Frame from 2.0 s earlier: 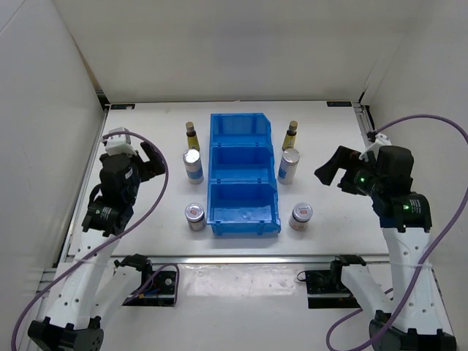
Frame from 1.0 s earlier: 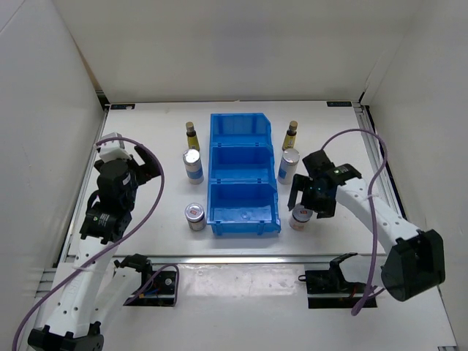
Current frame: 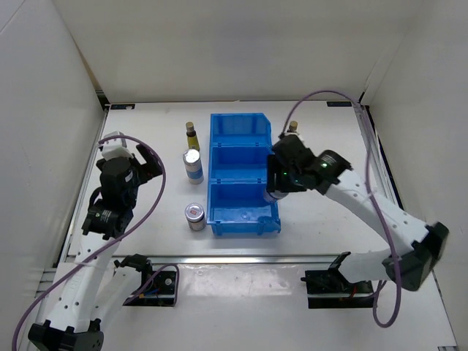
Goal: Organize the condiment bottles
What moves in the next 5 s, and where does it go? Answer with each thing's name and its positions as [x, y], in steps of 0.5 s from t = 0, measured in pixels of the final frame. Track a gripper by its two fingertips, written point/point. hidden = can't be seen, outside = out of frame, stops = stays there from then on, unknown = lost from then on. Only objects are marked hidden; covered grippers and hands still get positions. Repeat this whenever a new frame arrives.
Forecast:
short jar with white lid: [274, 192] [260, 203] stops
short jar with white lid: [195, 216] [195, 216] [195, 216] [195, 217] [194, 215] [203, 183] [225, 206] stops
robot's left gripper: [129, 165]/[154, 156] [130, 167]/[155, 157] [149, 184]/[170, 176] [182, 215]/[203, 210] [183, 219]/[202, 214] [193, 181]/[213, 179] [216, 205]/[235, 208] [217, 198]/[241, 202] [158, 160]/[186, 157] [130, 183]/[158, 178] [133, 182]/[160, 178]
robot's right gripper: [268, 187]/[288, 187] [253, 202]/[270, 200] [249, 191]/[276, 188] [272, 175]/[301, 175] [274, 184]/[303, 183] [280, 187]/[310, 187] [284, 190]/[314, 190] [288, 181]/[317, 182] [288, 160]/[313, 164] [282, 156]/[298, 159] [278, 147]/[295, 147]

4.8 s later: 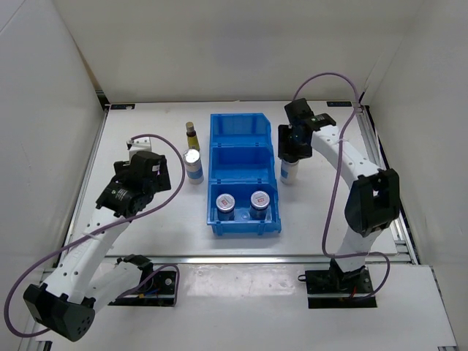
silver-capped shaker with blue label: [290, 166] [270, 160] [262, 162] stops
silver-capped shaker with blue label: [193, 166] [193, 166] [193, 166] [193, 166] [192, 166] [197, 153] [217, 152] [231, 160] stops
robot's left gripper: [132, 182]/[160, 178] [133, 182]/[160, 178] [134, 182]/[161, 178] [148, 175]/[174, 171] [177, 162]/[201, 160] [178, 158]/[195, 155] [212, 138]/[231, 139] [219, 160]/[236, 162] [218, 142]/[243, 146] [143, 158]/[171, 155] [146, 162]/[172, 159]
robot's right gripper: [282, 157]/[298, 157] [260, 138]/[277, 137] [254, 157]/[269, 156] [254, 148]/[279, 146] [277, 161]/[304, 161] [284, 170]/[312, 169] [284, 175]/[311, 174] [289, 180]/[317, 179] [289, 168]/[318, 168] [289, 129]/[313, 131] [288, 123]/[301, 125]

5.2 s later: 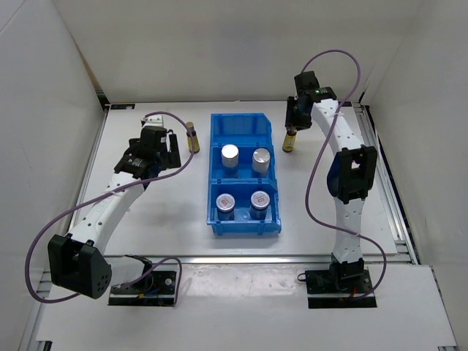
small yellow-label bottle: [290, 137] [290, 134] [266, 130] [253, 130] stops
small yellow-label bottle: [192, 137] [192, 137] [192, 137] [192, 137] [192, 137] [192, 137] [192, 137] [196, 138] [205, 127] [228, 108] [228, 128]
robot's left gripper: [147, 161]/[172, 159] [147, 161]/[172, 159] [147, 161]/[173, 159] [147, 160]/[173, 158] [148, 160]/[173, 158] [166, 131]/[189, 128] [181, 131]/[198, 129] [192, 127]/[199, 126] [203, 109]/[211, 109] [224, 96]/[232, 96] [226, 119]/[234, 120]
robot's right gripper: [288, 128]/[298, 129] [289, 127]/[297, 127] [250, 118]/[258, 116] [250, 131]/[257, 130] [250, 128]/[273, 124] [277, 142]/[306, 141] [307, 181]/[336, 177] [309, 186]/[338, 180] [308, 187]/[337, 181] [311, 192]/[340, 186] [313, 196]/[342, 190]

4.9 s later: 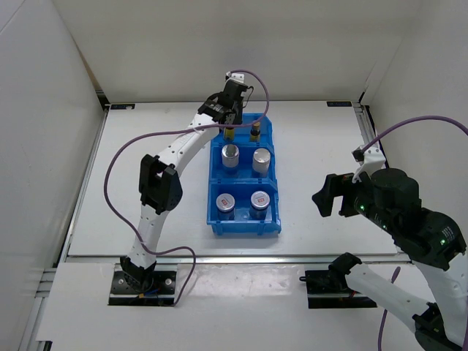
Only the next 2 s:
robot's left gripper: [227, 117]/[235, 118] [219, 126]/[234, 127] [210, 113]/[233, 113] [147, 154]/[175, 154] [126, 173]/[155, 171]
robot's right gripper: [313, 196]/[342, 190] [312, 198]/[341, 192] [315, 193]/[345, 190] [306, 188]/[336, 187] [301, 181]/[330, 179]

